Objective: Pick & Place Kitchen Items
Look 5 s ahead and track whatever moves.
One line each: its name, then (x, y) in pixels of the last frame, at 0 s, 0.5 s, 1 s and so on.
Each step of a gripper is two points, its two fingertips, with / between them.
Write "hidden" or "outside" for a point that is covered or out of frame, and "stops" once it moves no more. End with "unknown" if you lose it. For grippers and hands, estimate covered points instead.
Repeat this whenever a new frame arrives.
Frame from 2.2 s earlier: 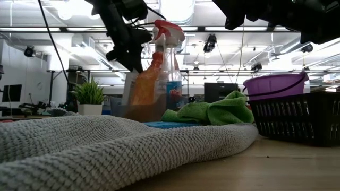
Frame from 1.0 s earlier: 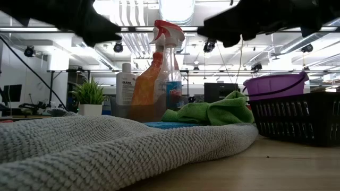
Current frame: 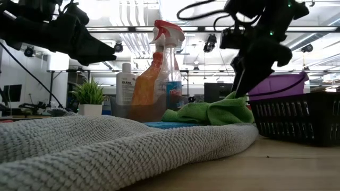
green cloth: (215, 112) (215, 112) (214, 98) (226, 75) (224, 66) (249, 57) (256, 68) (251, 78) (258, 79) (262, 82) (261, 89)
blue sponge: (173, 128) (173, 128) (173, 128) (181, 127) (188, 127) stops
robot's right gripper: (237, 99)/(233, 98) (229, 104)/(229, 104) (219, 60)/(219, 60) (228, 15)/(228, 15) outside outside (259, 13)/(259, 13) (253, 28)/(253, 28) (261, 31)/(261, 31) (265, 27)/(265, 27) (269, 54)/(269, 54)

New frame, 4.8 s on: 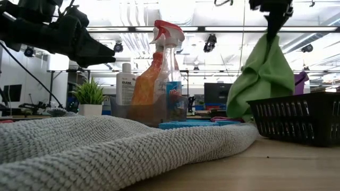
green cloth: (262, 86) (261, 94) (260, 98) (260, 98) (260, 98) (260, 98) (260, 98) (260, 98) (260, 98) (261, 98) (258, 92)
robot's right gripper: (269, 43)/(269, 43) (269, 79)/(269, 79) (270, 98)/(270, 98) (265, 85)/(266, 86) (258, 72)/(262, 73) (265, 64)/(270, 61) (259, 56)/(251, 56) (249, 80)/(237, 73) (242, 94)/(230, 88) (241, 99)/(234, 94) (236, 81)/(235, 81)

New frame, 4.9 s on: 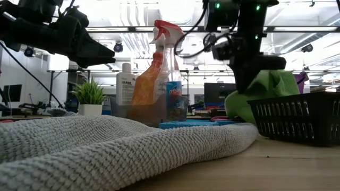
green cloth: (261, 97) (250, 79) (260, 64) (264, 81) (262, 93) (261, 95) (261, 95) (261, 95) (261, 95) (261, 95) (260, 91)
robot's right gripper: (240, 92)/(240, 92) (235, 34)/(235, 34) (254, 7)/(254, 7) (270, 37)/(270, 37) (276, 83)/(276, 83) (274, 86)/(274, 86) (268, 74)/(266, 70) (269, 65)/(259, 61) (282, 87)/(266, 80) (277, 93)/(262, 86) (265, 82)/(265, 82)

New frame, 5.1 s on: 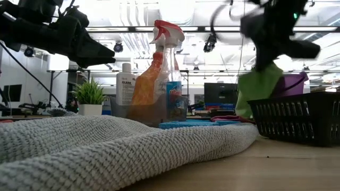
green cloth: (260, 90) (266, 54) (280, 40) (279, 43) (280, 50) (282, 58) (286, 71) (283, 81) (280, 88) stops
robot's right gripper: (257, 69)/(257, 69) (259, 10)/(259, 10) outside outside (270, 12)/(270, 12) (273, 26)/(273, 26) (279, 55)/(279, 55) (275, 78)/(275, 78) (269, 92)/(269, 92) (262, 84)/(263, 83) (253, 69)/(255, 68)

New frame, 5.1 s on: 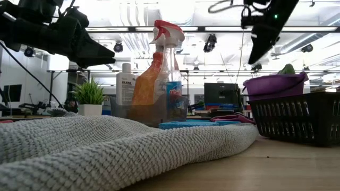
red cloth: (233, 120) (233, 120) (233, 120) (233, 120) (233, 114) (232, 82) (239, 57) (263, 62) hidden (276, 86) (276, 86)
robot's right gripper: (249, 64)/(251, 64) (245, 80)/(240, 78) (244, 112)/(236, 103) (243, 122)/(234, 112) (238, 117)/(238, 116) (230, 80)/(230, 80) (248, 43)/(248, 43) (275, 57)/(275, 57) (282, 82)/(282, 82) (276, 78)/(276, 77) (272, 74)/(273, 70)

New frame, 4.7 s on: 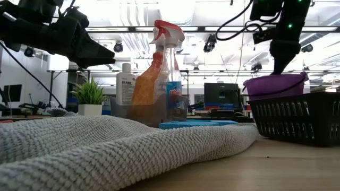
gray textured towel: (109, 149) (109, 149) (109, 149) (109, 149) (109, 149) (110, 148) (128, 113) (191, 57) (255, 13) (273, 31) (278, 47)
robot's right gripper: (275, 77)/(276, 75) (266, 65)/(266, 63) (240, 37)/(230, 46) (238, 42)/(212, 60) (256, 132)/(214, 122) (229, 152)/(210, 139) (204, 55)/(204, 55) outside outside outside (273, 20)/(273, 20)

